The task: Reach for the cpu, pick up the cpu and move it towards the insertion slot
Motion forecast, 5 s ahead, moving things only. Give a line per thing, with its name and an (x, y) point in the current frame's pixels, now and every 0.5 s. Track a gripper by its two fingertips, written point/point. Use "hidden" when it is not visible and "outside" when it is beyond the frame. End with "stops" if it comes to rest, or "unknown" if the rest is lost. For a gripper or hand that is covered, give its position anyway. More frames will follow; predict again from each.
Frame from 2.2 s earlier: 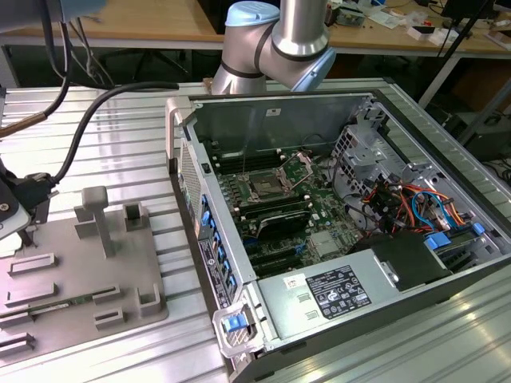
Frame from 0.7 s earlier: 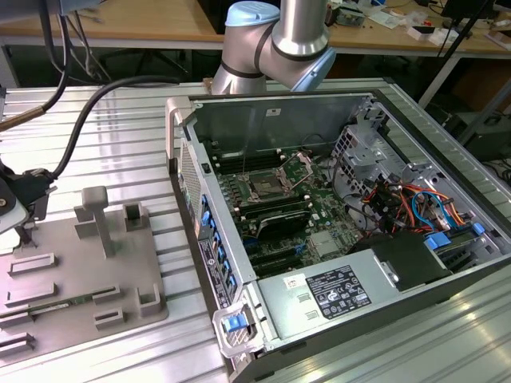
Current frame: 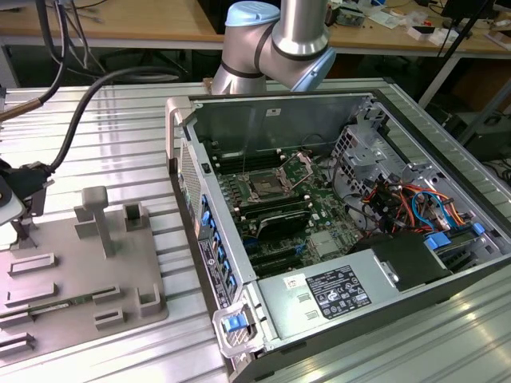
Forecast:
silver square CPU: (0, 238) (0, 231) (0, 223) hidden hidden hidden hidden hidden (0, 172) stops
gripper: (23, 242)/outside (20, 238)/outside (15, 231)/outside (11, 226)/outside outside outside outside outside (2, 183)/outside (7, 183)/outside (8, 183)/outside

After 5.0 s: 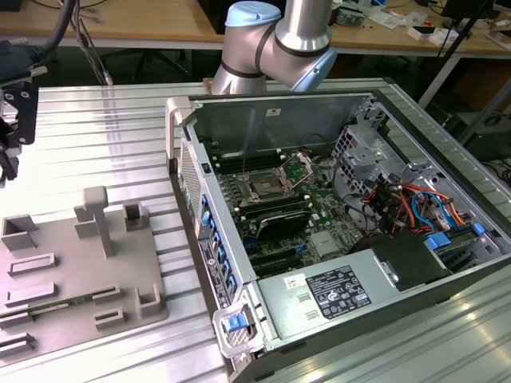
silver square CPU: (0, 172) (2, 170) (13, 168) (28, 166) (36, 165) (46, 164) (54, 163) (62, 162) (70, 161) (78, 160) (85, 159)
gripper: (8, 183)/outside (24, 180)/outside (41, 178)/outside (54, 176)/(0, 183) (62, 174)/(9, 182) (71, 173)/(19, 180) (78, 172)/(27, 179) (82, 171)/(31, 178) (90, 170)/(40, 177) (97, 169)/(48, 176) (106, 168)/(58, 174)

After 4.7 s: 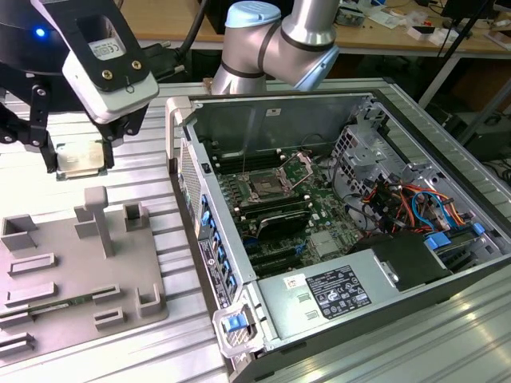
silver square CPU: (81, 160) (88, 159) (97, 157) (104, 157) (112, 156) (122, 155) (131, 154) (141, 153) (148, 152) (154, 152) (160, 151)
gripper: (101, 168)/(52, 175) (109, 167)/(61, 174) (117, 166)/(70, 172) (125, 165)/(78, 171) (131, 164)/(85, 170) (140, 162)/(95, 168) (148, 161)/(104, 167) (156, 160)/(112, 166) (164, 159)/(122, 164) (170, 158)/(129, 163) (176, 157)/(135, 162)

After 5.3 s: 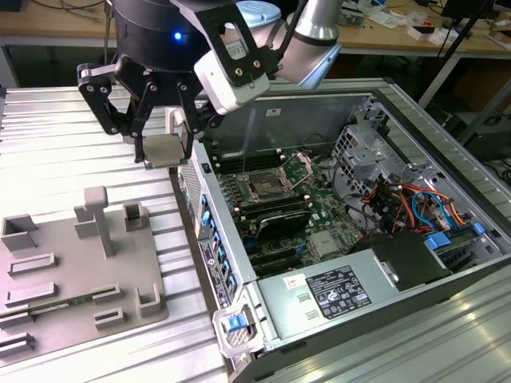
silver square CPU: (164, 151) (171, 150) (181, 149) (193, 148) (205, 146) (216, 145) (228, 144) (242, 141) (252, 136) (256, 129) (261, 122)
gripper: (179, 157)/(138, 162) (185, 156)/(144, 161) (195, 154)/(156, 159) (208, 152)/(169, 157) (218, 151)/(181, 156) (225, 150)/(188, 154) (237, 148)/(202, 152) (246, 146)/(212, 150) (260, 141)/(227, 145) (266, 133)/(235, 137) (274, 126)/(243, 129)

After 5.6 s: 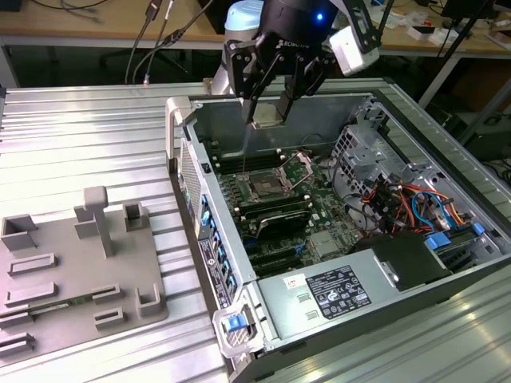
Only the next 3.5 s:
silver square CPU: (266, 114) (271, 112) (277, 110) (283, 108) (288, 106) (297, 103) (303, 100) (298, 97)
gripper: (273, 118)/(244, 121) (277, 115)/(248, 118) (281, 112)/(253, 114) (286, 110)/(258, 112) (294, 108)/(267, 110) (307, 105)/(281, 107) (308, 102)/(283, 104) (302, 98)/(278, 100)

